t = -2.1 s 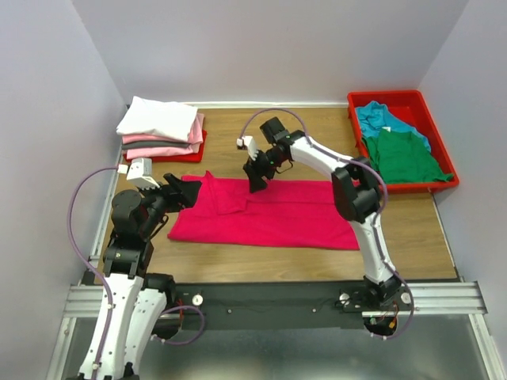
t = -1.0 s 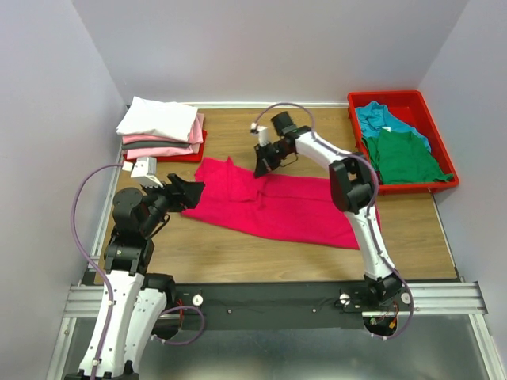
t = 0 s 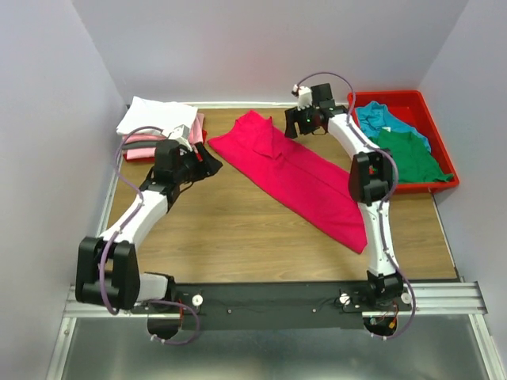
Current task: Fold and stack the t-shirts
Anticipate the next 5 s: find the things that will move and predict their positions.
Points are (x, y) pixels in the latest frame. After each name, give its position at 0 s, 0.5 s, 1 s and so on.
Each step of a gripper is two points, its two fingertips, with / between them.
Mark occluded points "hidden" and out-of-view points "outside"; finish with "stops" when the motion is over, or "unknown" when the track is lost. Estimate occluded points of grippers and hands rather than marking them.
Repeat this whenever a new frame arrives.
magenta t-shirt: (295, 183) (295, 183) (295, 183) (295, 183) (295, 183) (295, 183) (294, 183) (290, 186) (283, 194) stops
robot's left gripper: (208, 167)/(221, 163) (211, 155)/(224, 151) (212, 158)/(225, 155) (230, 164)/(242, 161) (227, 159)/(228, 159) (219, 139)/(219, 139) (216, 128)/(224, 126) (206, 112)/(215, 111) (193, 136)/(211, 137) (225, 177)/(238, 180) (225, 182)/(239, 184)
robot's right gripper: (284, 136)/(299, 130) (296, 206)/(303, 187) (311, 222)/(320, 203) (316, 207)/(329, 190) (316, 209)/(329, 193) (305, 222)/(314, 204) (303, 224)/(309, 209) (292, 218)/(292, 218) (264, 237)/(266, 220) (318, 188)/(333, 175) (289, 134)/(302, 135)

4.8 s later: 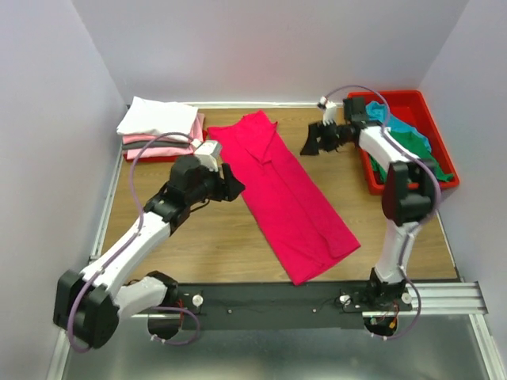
robot's left gripper: (231, 184)/(245, 186) (226, 184)/(239, 186) (228, 183)/(241, 184) (228, 183)/(241, 184) (227, 184)/(241, 185) (227, 186)/(240, 187) (226, 185)/(239, 187) (225, 187)/(238, 188) (223, 188)/(236, 190) (223, 189)/(237, 191) (283, 234)/(292, 249)
robot's right gripper: (300, 153)/(313, 149) (278, 125)/(288, 130) (274, 122)/(279, 127) (273, 125)/(274, 126) (271, 126)/(271, 126) (270, 127)/(270, 127) (260, 126)/(260, 126) (255, 134)/(255, 134) (238, 144)/(244, 144) (264, 120)/(270, 113) (324, 182)/(332, 160)

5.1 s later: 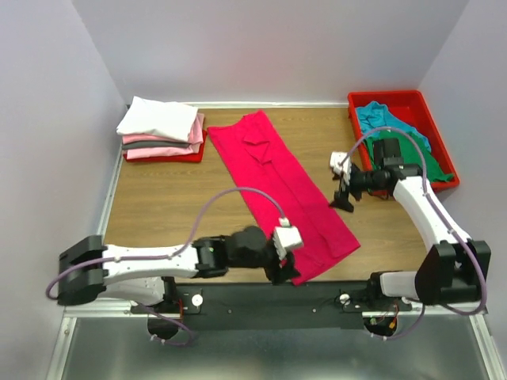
magenta t-shirt: (282, 196) (282, 196) (282, 196) (282, 196) (280, 196) (279, 196) (278, 197) (277, 196) (274, 184) (269, 173) (266, 170)
robot's left gripper: (294, 255)/(300, 271) (309, 277)/(314, 290) (304, 273)/(308, 281) (303, 274)/(304, 276) (302, 279)/(302, 279) (299, 280)/(299, 280) (300, 281)/(300, 281) (299, 281)/(299, 281) (287, 233)/(287, 233) (254, 186)/(254, 186) (249, 178)/(249, 178)
robot's right gripper: (328, 203)/(333, 179) (338, 238)/(338, 213) (338, 239)/(338, 214) (340, 242)/(339, 217) (350, 255)/(345, 233) (357, 258)/(349, 241) (355, 263)/(345, 251) (348, 253)/(348, 253) (328, 207)/(328, 207) (295, 164)/(295, 164) (289, 156)/(289, 156)

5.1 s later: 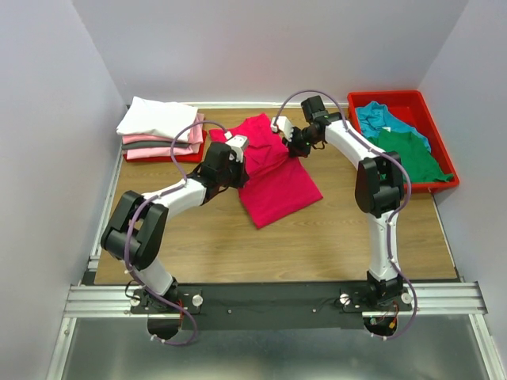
magenta t-shirt: (266, 170) (266, 170) (266, 170) (266, 171) (273, 178) (285, 188) (285, 188) (285, 188) (285, 188) (284, 186) (288, 195)
robot's left gripper: (248, 177)/(248, 177) (248, 177)/(248, 177) (213, 135)/(235, 138) (209, 176)/(227, 179) (231, 185)/(243, 193) (278, 204)/(284, 226) (276, 236)/(272, 255) (273, 230)/(270, 246) (272, 231)/(271, 239) (270, 236)/(270, 236) (274, 240)/(274, 240)
robot's right gripper: (289, 156)/(289, 156) (289, 157)/(289, 156) (288, 147)/(304, 134) (301, 186)/(313, 182) (315, 203)/(315, 203) (331, 203)/(342, 185) (331, 238)/(325, 213) (332, 243)/(324, 218) (328, 238)/(322, 217) (323, 224)/(323, 224) (330, 224)/(330, 224)

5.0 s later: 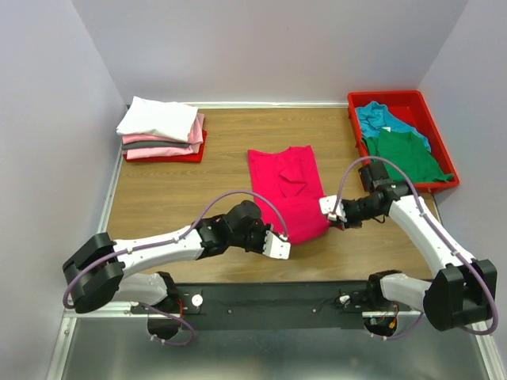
magenta t-shirt: (288, 195) (289, 182) (287, 172) (285, 169) (284, 168) stops
robot's left gripper: (274, 240)/(274, 240) (267, 187)/(267, 187) (262, 163)/(262, 163) (261, 158)/(261, 158) (259, 154)/(259, 154) (218, 88)/(241, 98) (234, 172)/(250, 173) (243, 160)/(260, 159) (243, 152)/(260, 150) (246, 152)/(263, 151) (253, 153)/(267, 153)
robot's right gripper: (330, 224)/(330, 224) (319, 174)/(319, 174) (313, 151)/(313, 151) (308, 144)/(308, 144) (305, 141)/(305, 141) (303, 125)/(324, 117) (300, 152)/(313, 148) (302, 158)/(316, 154) (304, 160)/(317, 157) (303, 164)/(313, 164) (304, 164)/(307, 165)

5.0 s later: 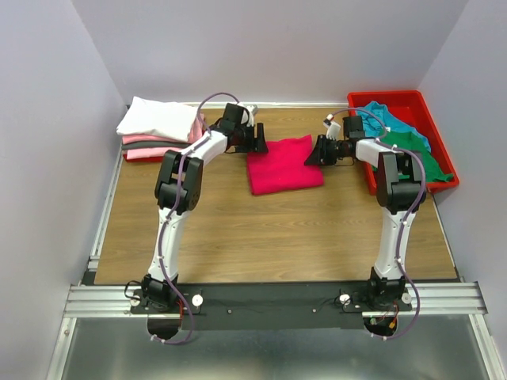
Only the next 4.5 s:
magenta t-shirt: (284, 165) (280, 164) (252, 155) (218, 153) (196, 136) (185, 123) (173, 112) (169, 111) (165, 108) (162, 106)
robot's left gripper: (253, 153)/(267, 153) (259, 157)/(259, 157) (231, 136)/(231, 136) (201, 130)/(201, 130) (189, 112)/(189, 112) (185, 100)/(185, 100) (177, 89)/(177, 89) (174, 86)/(174, 86) (171, 85)/(171, 85) (170, 83)/(170, 83)
robot's right gripper: (304, 164)/(307, 165) (303, 164)/(310, 165) (315, 154)/(331, 152) (315, 156)/(330, 154) stops

